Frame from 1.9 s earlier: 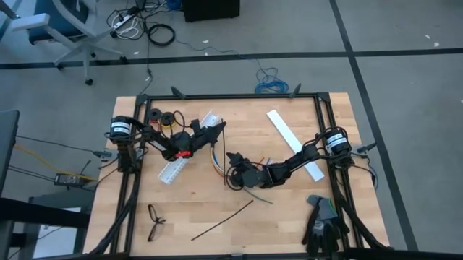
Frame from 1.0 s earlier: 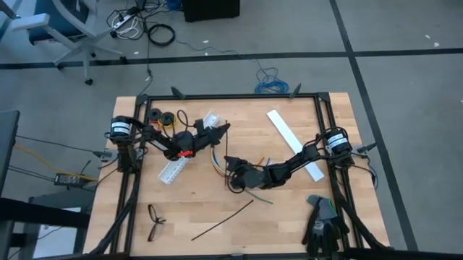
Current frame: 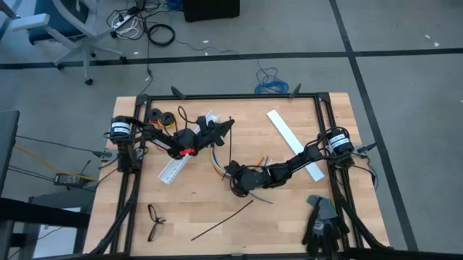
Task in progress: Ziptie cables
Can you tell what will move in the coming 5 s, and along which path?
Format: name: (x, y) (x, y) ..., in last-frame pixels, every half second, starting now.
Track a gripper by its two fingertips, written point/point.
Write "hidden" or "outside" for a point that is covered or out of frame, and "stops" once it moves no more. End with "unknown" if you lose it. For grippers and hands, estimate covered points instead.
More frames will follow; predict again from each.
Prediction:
robot's left gripper: (234, 120)/(234, 120) (234, 137)/(234, 137) (235, 151)/(235, 151) (234, 140)/(234, 141) (234, 140)/(234, 140) (230, 140)/(230, 140) (238, 140)/(238, 140) stops
robot's right gripper: (225, 172)/(225, 172) (231, 168)/(231, 168) (231, 165)/(231, 165) (231, 154)/(231, 154) (229, 156)/(229, 156) (232, 156)/(232, 156) (232, 156)/(232, 156) (236, 154)/(236, 154) stops

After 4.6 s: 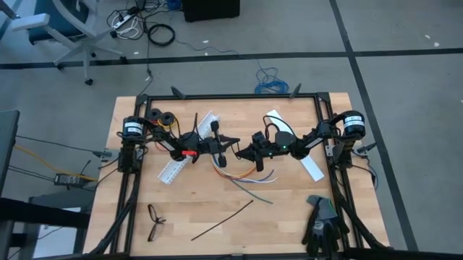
robot's left gripper: (240, 140)/(240, 140) (239, 140)/(239, 140) (239, 141)/(239, 141) (239, 142)/(239, 142) (239, 141)/(239, 141) (239, 141)/(239, 141) (239, 142)/(239, 142) (240, 143)/(240, 143) (240, 146)/(240, 146) (240, 148)/(240, 148) (240, 153)/(240, 153)

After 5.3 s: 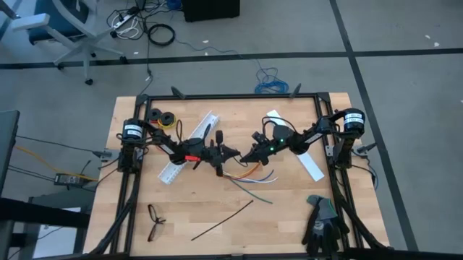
black zip tie: (241, 158) (239, 157) (230, 157) (229, 155) (230, 153) (231, 151) (234, 142) stops
robot's left gripper: (240, 153)/(240, 153) (243, 153)/(243, 153) (236, 151)/(236, 151) (228, 151)/(228, 151) (228, 155)/(228, 156) (235, 148)/(235, 148) (235, 133)/(236, 133) (237, 136)/(238, 139) (247, 133)/(248, 137) (226, 140)/(227, 144) (225, 157)/(225, 162)
robot's right gripper: (240, 161)/(240, 161) (239, 157)/(239, 157) (239, 156)/(238, 154) (243, 153)/(243, 150) (257, 155)/(256, 152) (247, 151)/(247, 149) (247, 150)/(248, 148) (248, 151)/(248, 149) (248, 152)/(248, 150) (258, 157)/(258, 155) (264, 175)/(264, 174)

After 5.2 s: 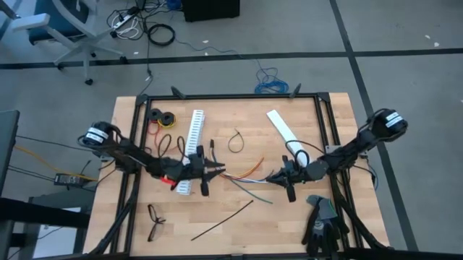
black zip tie: (223, 221) (223, 221) (223, 221) (223, 221) (223, 221) (225, 220) (227, 220) (228, 220) (228, 217) (227, 211) (224, 206)
robot's left gripper: (225, 166)/(226, 170) (231, 184)/(232, 189) (246, 196)/(247, 200) (248, 199)/(249, 203) (248, 200)/(249, 204) (249, 204)/(250, 208) (253, 199)/(254, 203) (253, 198)/(254, 202) (251, 200)/(252, 203) (253, 198)/(253, 198) (247, 191)/(247, 191)
robot's right gripper: (267, 181)/(267, 181) (273, 193)/(273, 193) (282, 196)/(282, 196) (281, 203)/(281, 203) (281, 203)/(281, 203) (281, 203)/(281, 203) (281, 204)/(281, 204) (281, 204)/(281, 204) (281, 204)/(281, 204) (281, 204)/(281, 204) (279, 201)/(279, 201)

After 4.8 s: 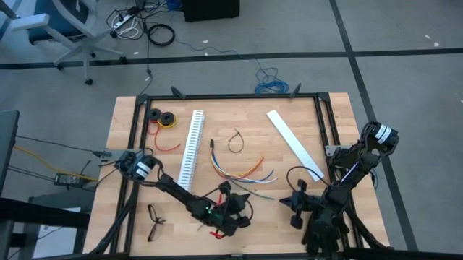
black zip tie: (226, 208) (222, 202) (217, 197) (215, 191) (220, 184) (223, 182) (226, 180) (227, 178) (228, 177) (232, 179) (235, 182)
robot's left gripper: (250, 193)/(250, 193) (237, 182)/(237, 182) (228, 174)/(228, 174) (233, 169)/(233, 169) (238, 167)/(238, 167) (241, 162)/(241, 162) (244, 161)/(244, 161) (245, 158)/(245, 158) (245, 158)/(245, 158) (246, 158)/(246, 158) (246, 158)/(247, 161)
robot's right gripper: (280, 201)/(280, 201) (278, 199)/(278, 199) (260, 193)/(260, 193) (252, 177)/(252, 177) (255, 168)/(255, 168) (257, 162)/(257, 162) (253, 161)/(252, 157) (249, 158)/(248, 155) (248, 155)/(248, 153) (248, 156)/(248, 156) (248, 157)/(248, 157)

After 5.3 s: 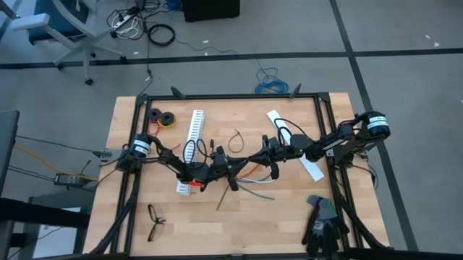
robot's left gripper: (247, 158)/(248, 161) (252, 159)/(253, 162) (249, 160)/(250, 163) (250, 161)/(251, 164) (252, 162)/(252, 165) (252, 164)/(252, 164) (246, 155)/(246, 155) (241, 148)/(241, 148) (244, 150)/(244, 150) stops

